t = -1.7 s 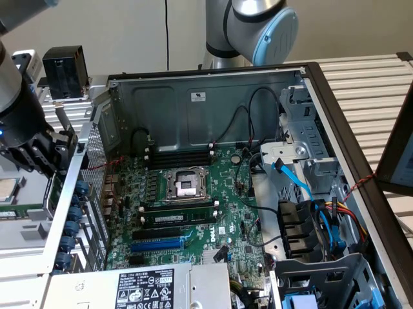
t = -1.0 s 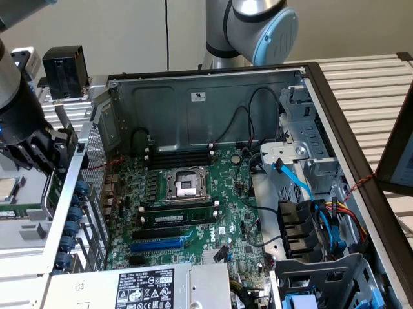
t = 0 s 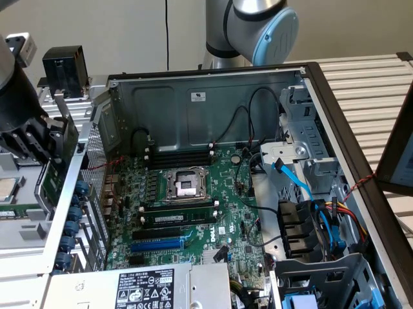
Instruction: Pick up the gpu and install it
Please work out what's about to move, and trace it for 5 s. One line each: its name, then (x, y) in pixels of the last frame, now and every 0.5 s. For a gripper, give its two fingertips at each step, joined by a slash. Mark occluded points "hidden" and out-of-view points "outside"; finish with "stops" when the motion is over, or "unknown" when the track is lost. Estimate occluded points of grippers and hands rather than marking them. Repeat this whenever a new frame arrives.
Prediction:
green graphics card: (57, 168) (56, 165) (55, 164) (54, 165) (53, 169) (53, 176) stops

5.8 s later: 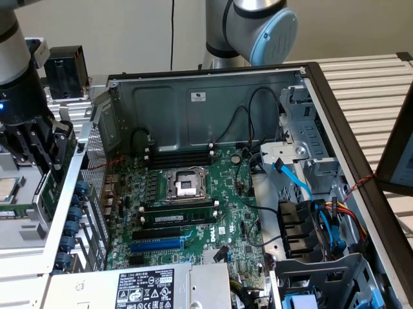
green graphics card: (56, 178) (56, 178) (56, 178) (56, 178) (56, 178) (54, 172) (52, 163) (48, 151) (44, 139) (39, 126) (35, 111)
black two-finger gripper: (48, 180)/(59, 181) (48, 180)/(59, 181) (48, 180)/(59, 181) (48, 180)/(59, 181) (48, 180)/(59, 181) (46, 173)/(57, 174) (43, 165)/(55, 165) (38, 153)/(50, 154) (33, 142)/(45, 143) (28, 131)/(41, 131) (23, 116)/(37, 116)

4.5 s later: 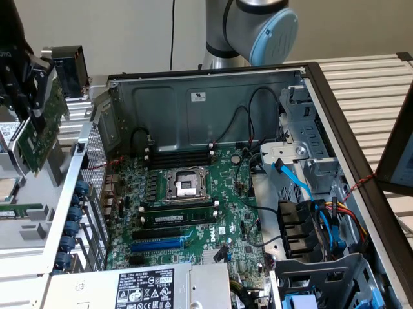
green graphics card: (39, 126) (35, 111) (33, 97) (33, 83) (36, 71) (42, 61) (56, 57) (71, 55) (85, 55) (99, 56) (112, 58)
black two-finger gripper: (28, 131)/(41, 131) (23, 116)/(37, 116) (21, 100)/(35, 100) (20, 85)/(35, 85) (23, 71)/(38, 71) (29, 60)/(44, 60) (43, 56)/(58, 56) (58, 55)/(73, 55) (73, 54)/(87, 54) (88, 54)/(102, 54) (101, 54)/(116, 54)

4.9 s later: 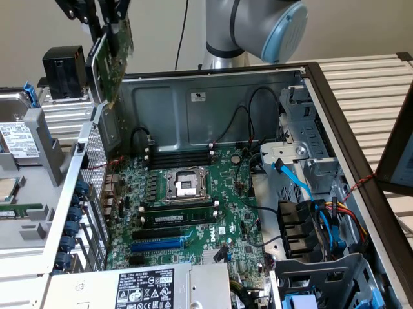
green graphics card: (110, 57) (120, 60) (131, 62) (145, 63) (155, 64) (166, 66) (177, 66) (183, 66) (188, 66) stops
black two-finger gripper: (99, 54)/(114, 54) (109, 56)/(124, 56) (121, 58)/(136, 58) (136, 60)/(150, 60) (147, 61)/(161, 61) (158, 62)/(173, 62) (169, 63)/(184, 63) (175, 63)/(190, 63) (180, 64)/(195, 64) stops

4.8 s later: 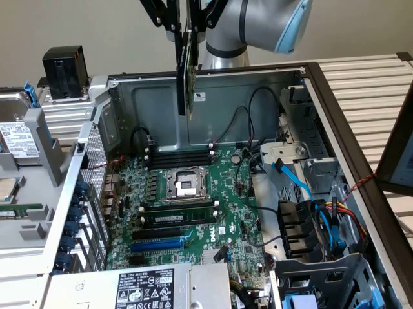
green graphics card: (188, 66) (187, 66) (187, 66) (187, 66) (186, 66) (185, 66) (184, 66) (182, 65) (181, 65) stops

